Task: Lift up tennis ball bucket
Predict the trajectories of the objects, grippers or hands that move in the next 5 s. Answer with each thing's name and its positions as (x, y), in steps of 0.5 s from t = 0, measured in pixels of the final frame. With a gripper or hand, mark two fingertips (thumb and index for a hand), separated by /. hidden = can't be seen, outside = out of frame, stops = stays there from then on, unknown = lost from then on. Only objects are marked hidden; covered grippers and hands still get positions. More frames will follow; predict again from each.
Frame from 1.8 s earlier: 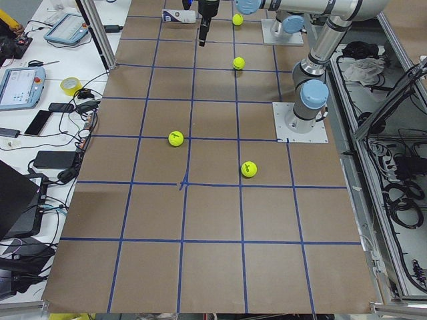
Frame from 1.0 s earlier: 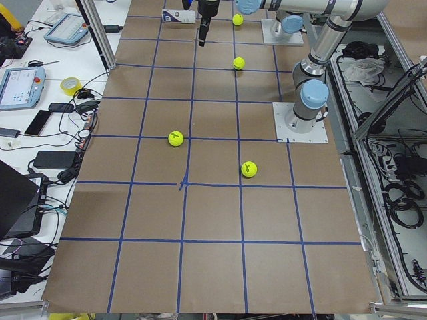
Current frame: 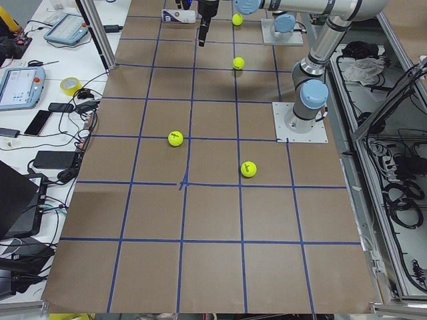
white tennis ball can: (179, 17) (179, 17) (179, 17) (179, 18) (179, 20) (181, 25) (187, 41) (192, 57) (196, 69) (194, 71) (192, 73)
yellow toy corn cob: (7, 18) (7, 19) (7, 20) (7, 21) (8, 23) (8, 24) (8, 26) (8, 27) stops
robot's left gripper: (202, 47)/(205, 34) (201, 47)/(205, 34) (202, 47)/(205, 35) (203, 49)/(206, 36) (204, 57)/(205, 45) (204, 59)/(203, 47) (203, 59)/(202, 47) (202, 58)/(201, 46) stops
robot's right gripper: (181, 9)/(181, 2) (181, 17)/(181, 10) (181, 22)/(181, 15) (181, 25)/(181, 18) (181, 24)/(181, 19) (187, 32)/(185, 29) (197, 48)/(193, 45) (200, 59)/(194, 59) (202, 72)/(196, 71) (199, 78)/(193, 77) (196, 76)/(191, 75)

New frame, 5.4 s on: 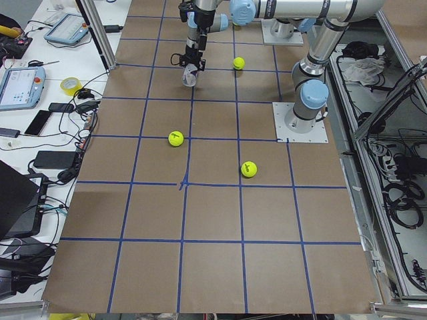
yellow toy corn cob: (6, 31) (6, 31) (6, 31) (6, 31) (6, 31) (7, 31) (8, 29) (7, 30) (7, 30) (7, 28) (8, 21)
robot's left gripper: (199, 57)/(198, 45) (200, 57)/(198, 45) (200, 57)/(198, 45) (199, 58)/(198, 46) (191, 68)/(191, 54) (185, 87)/(185, 73) (183, 93)/(181, 78) (184, 88)/(181, 71) (182, 90)/(183, 73) (183, 88)/(184, 71) (188, 90)/(187, 74)
robot's right gripper: (195, 75)/(189, 74) (199, 75)/(185, 72) (197, 69)/(182, 65) (198, 39)/(184, 35) (213, 1)/outside outside outside outside outside outside outside

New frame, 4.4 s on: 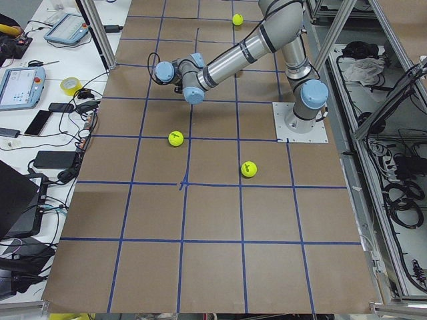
yellow toy corn cob: (7, 29) (7, 22) (8, 14) (15, 11) (26, 12) (24, 11) (22, 9) (28, 8) (39, 9) (48, 9) (48, 9)
human hand: outside outside (16, 23)/(23, 23) (17, 22)/(24, 24) (18, 20)/(26, 24) (17, 16)/(25, 22) (15, 13)/(23, 19) (20, 12)/(27, 15) (29, 11)/(33, 10) (37, 11)/(39, 6) (37, 13)/(40, 12)
robot's left gripper: (183, 88)/(183, 71) (187, 90)/(186, 73) (189, 89)/(188, 75) (189, 86)/(188, 77) (188, 84)/(188, 78) (187, 82)/(187, 77) (188, 75)/(188, 75) (187, 61)/(187, 61) (181, 53)/(181, 53) (173, 54)/(173, 54) (170, 56)/(170, 56)

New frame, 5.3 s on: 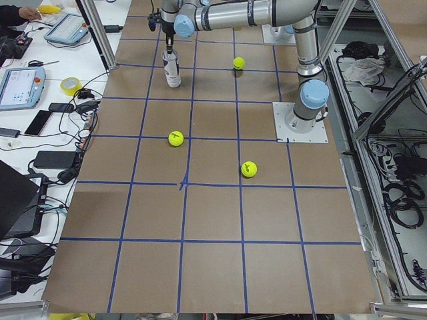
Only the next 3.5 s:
human hand: (37, 14)/(41, 15) (39, 14)/(43, 14) (41, 14)/(46, 14) (43, 13)/(49, 14) stops
robot's left gripper: (170, 55)/(170, 55) (172, 59)/(172, 51) (172, 53)/(172, 40) (181, 37)/(180, 24) (202, 36)/(202, 23) (199, 43)/(201, 30) stops

